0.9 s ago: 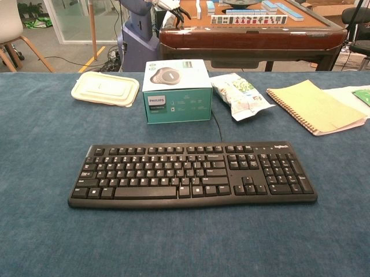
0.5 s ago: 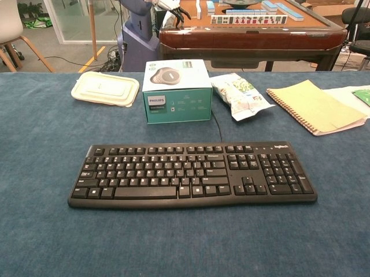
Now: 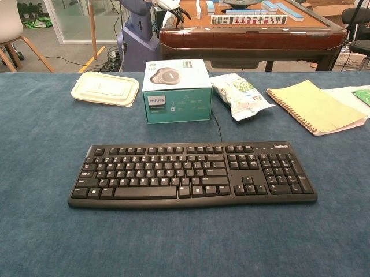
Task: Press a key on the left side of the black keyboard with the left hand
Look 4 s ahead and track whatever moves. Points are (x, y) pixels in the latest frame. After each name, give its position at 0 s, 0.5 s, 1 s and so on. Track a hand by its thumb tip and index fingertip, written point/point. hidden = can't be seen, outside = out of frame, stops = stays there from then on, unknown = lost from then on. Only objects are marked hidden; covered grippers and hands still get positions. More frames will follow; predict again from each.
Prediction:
left robot hand: outside (11, 118)/(69, 120) (65, 144)/(115, 146) (91, 159)/(134, 161) (95, 166)/(136, 169) (95, 171)/(135, 174) (87, 152)/(128, 153) (34, 106)/(68, 72) outside

